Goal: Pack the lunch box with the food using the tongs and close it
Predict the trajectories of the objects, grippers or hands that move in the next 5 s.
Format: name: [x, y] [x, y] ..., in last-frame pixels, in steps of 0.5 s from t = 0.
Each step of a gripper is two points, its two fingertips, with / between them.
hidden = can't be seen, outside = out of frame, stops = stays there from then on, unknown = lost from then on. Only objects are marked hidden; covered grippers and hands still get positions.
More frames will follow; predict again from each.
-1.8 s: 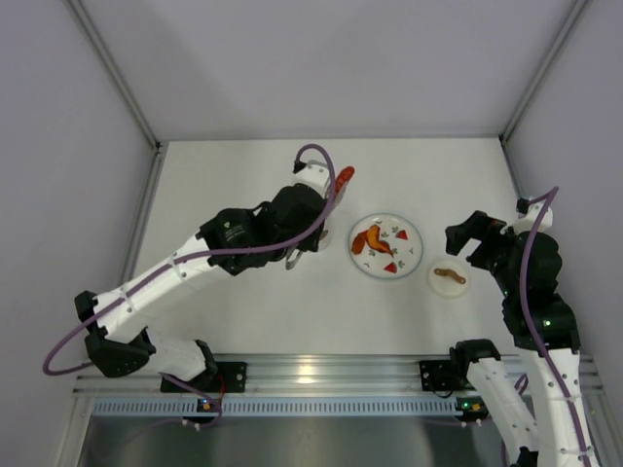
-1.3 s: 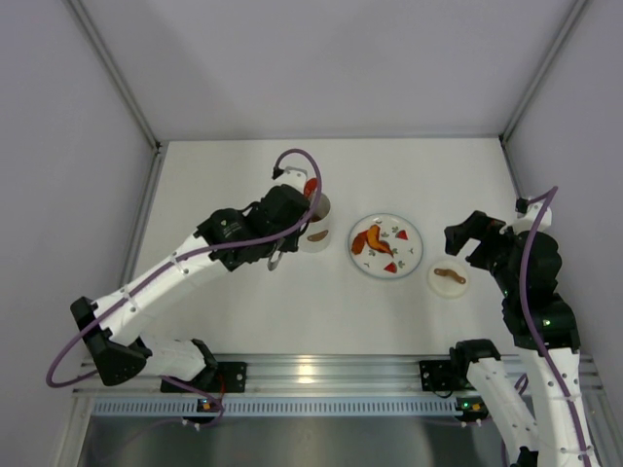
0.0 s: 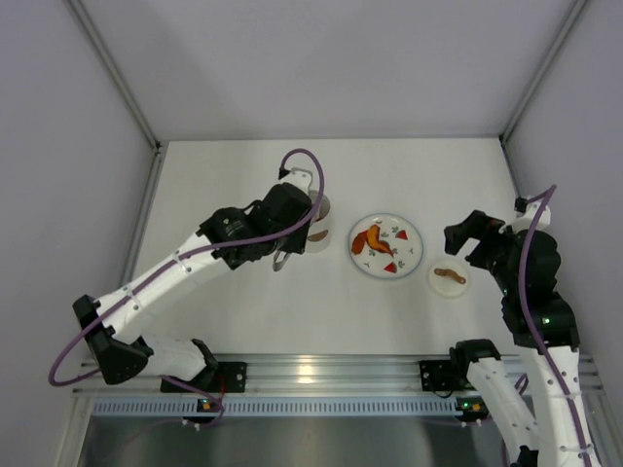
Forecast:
metal tongs: [296, 233] [345, 244] [352, 257] [353, 260] [353, 261] [351, 263] [351, 261] [350, 256] [328, 240] [305, 224] [298, 227]
orange-brown chicken piece: [359, 243] hidden hidden hidden hidden hidden hidden hidden hidden [317, 185] hidden
robot's left gripper: [288, 233]/[303, 238] [339, 239]/[355, 248] [340, 251]/[356, 261] [337, 254]/[353, 263] [339, 260]/[354, 269] [341, 263]/[351, 269] [342, 263]/[351, 269] [344, 258]/[353, 264] [336, 236]/[347, 242] [300, 217]/[311, 221] [288, 227]/[301, 231]

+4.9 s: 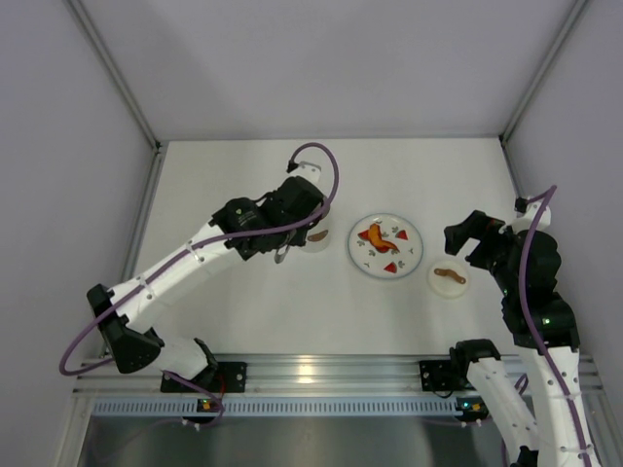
metal tongs: [298, 227] [298, 228] [330, 218] [361, 234] [371, 244] [369, 254] [368, 256] [368, 253] [367, 254] [366, 240] [356, 236]
orange shrimp: [380, 239] [380, 239] [380, 239] [380, 239] [380, 239] [382, 240] [383, 245] [382, 245] [382, 243] [385, 226] [376, 224]
robot's left gripper: [288, 226]/[300, 230] [286, 226]/[305, 232] [323, 216]/[341, 223] [348, 234]/[365, 241] [355, 245]/[371, 252] [356, 254]/[371, 260] [358, 256]/[368, 260] [353, 253]/[370, 260] [356, 255]/[366, 260] [357, 245]/[366, 249] [349, 237]/[360, 241]

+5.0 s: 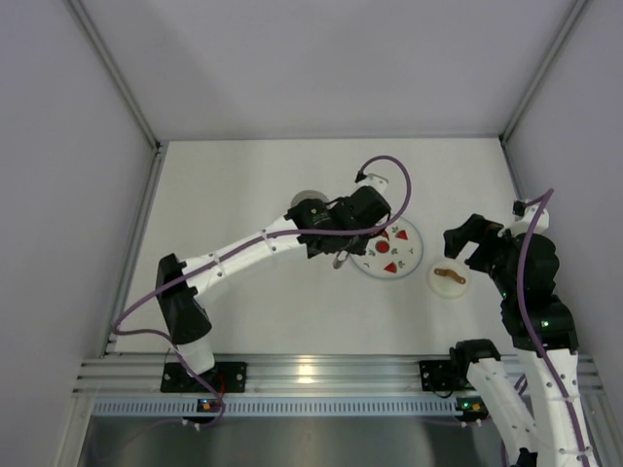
metal tongs: [356, 235] [330, 224] [304, 226] [298, 227] [299, 227] [272, 193] [235, 202] [233, 245] [244, 259] [254, 254] [258, 253]
orange shrimp: [376, 224] [353, 207] [323, 205] [315, 209] hidden [312, 218] stops
robot's left gripper: [349, 237]/[359, 241] [322, 218]/[333, 222] [294, 225]/[305, 228] [288, 226]/[302, 229] [288, 226]/[306, 230] [270, 199]/[289, 200] [220, 207]/[236, 200] [232, 255]/[247, 247] [233, 264]/[253, 252] [238, 259]/[260, 246] [236, 239]/[259, 228]
robot's right gripper: [447, 231]/[484, 241] [447, 231]/[483, 241] [446, 231]/[483, 241] [446, 231]/[483, 241] [446, 231]/[482, 241] [445, 231]/[481, 241] [444, 231]/[480, 241] [442, 233]/[477, 243] [443, 236]/[477, 250] [443, 238]/[477, 255] [448, 247]/[479, 264]

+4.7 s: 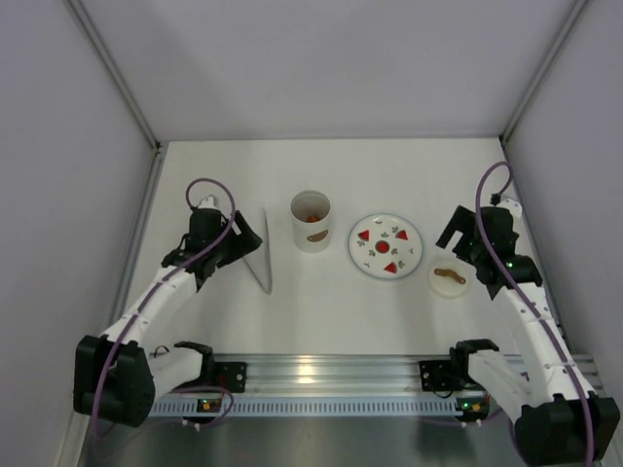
robot's left gripper: [238, 252]/[260, 240] [235, 239]/[258, 228] [235, 242]/[258, 231] [234, 242]/[257, 232] [233, 241]/[257, 231] [233, 241]/[257, 231] [233, 241]/[257, 231] [232, 238]/[257, 229] stops
robot's right gripper: [444, 236]/[478, 252] [445, 257]/[472, 272] [446, 264]/[460, 272] [446, 268]/[457, 274] [449, 269]/[453, 270] [450, 267]/[452, 268] [449, 259]/[456, 263] [445, 259]/[458, 266] [442, 264]/[458, 273] [441, 268]/[456, 276] [445, 272]/[451, 275]

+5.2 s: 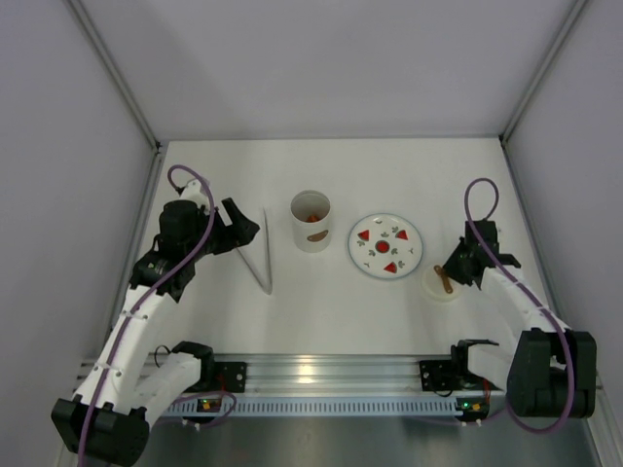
round cream lid with brown strap: [442, 281] [439, 280] [438, 280] [438, 280] [439, 281] [442, 282] [448, 267] [400, 207] [328, 170] [310, 186] [307, 198]
robot's right gripper: [445, 271]/[448, 273] [443, 267]/[447, 271] [442, 264]/[454, 271] [436, 271]/[450, 278] [437, 274]/[451, 280] [441, 276]/[446, 279] [450, 261]/[455, 263] [406, 201]/[412, 202] [322, 164]/[328, 164] [306, 181]/[311, 181] [304, 194]/[309, 193]

